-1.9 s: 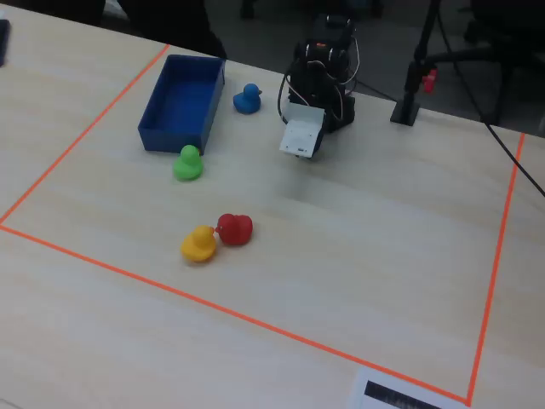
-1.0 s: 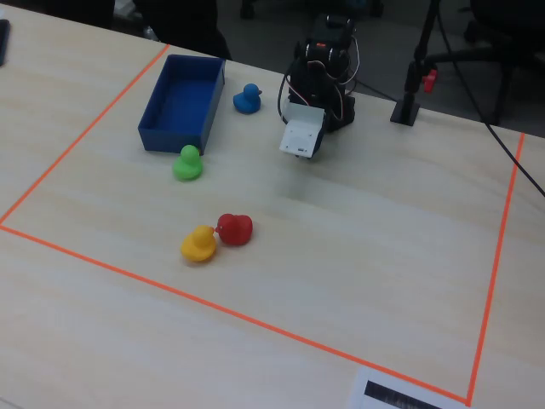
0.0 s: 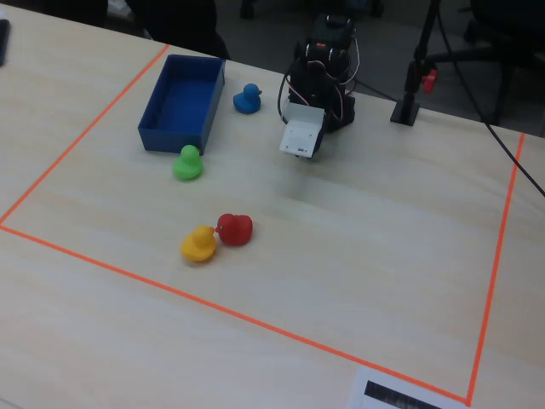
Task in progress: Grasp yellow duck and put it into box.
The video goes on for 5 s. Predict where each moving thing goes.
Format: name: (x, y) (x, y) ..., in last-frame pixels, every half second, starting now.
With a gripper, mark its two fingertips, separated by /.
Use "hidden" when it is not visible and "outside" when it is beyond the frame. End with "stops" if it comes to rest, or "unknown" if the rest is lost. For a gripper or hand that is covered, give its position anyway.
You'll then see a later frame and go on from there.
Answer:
gripper: (300, 159)/(304, 160) (300, 159)/(304, 160) (300, 160)/(300, 160) (284, 165)/(291, 167) (257, 174)/(264, 176) (237, 194)/(250, 202) (200, 218)/(213, 231) (190, 229)/(203, 247) (186, 233)/(200, 251) (196, 241)/(212, 259) (192, 241)/(198, 248)

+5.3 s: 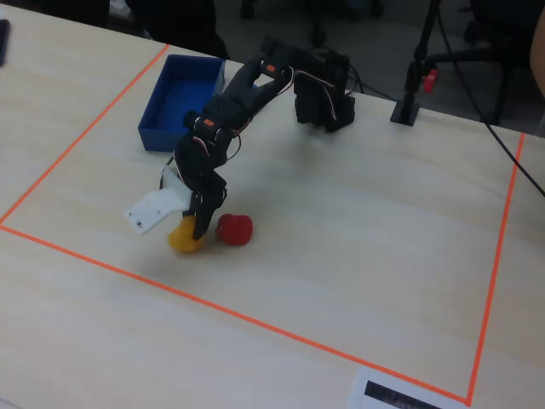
yellow rubber duck: (186, 235) (165, 176) (133, 84) (182, 89) (184, 92) (178, 95) (186, 117) (190, 123) stops
gripper: (188, 235)/(191, 238) (172, 182)/(175, 185) (140, 88)/(138, 91) (201, 93)/(200, 96) (192, 98)/(191, 101) (185, 97)/(181, 105) (185, 94)/(178, 107) (157, 71)/(156, 72) (271, 127)/(271, 127) (302, 158)/(302, 158) (304, 161)/(304, 161)

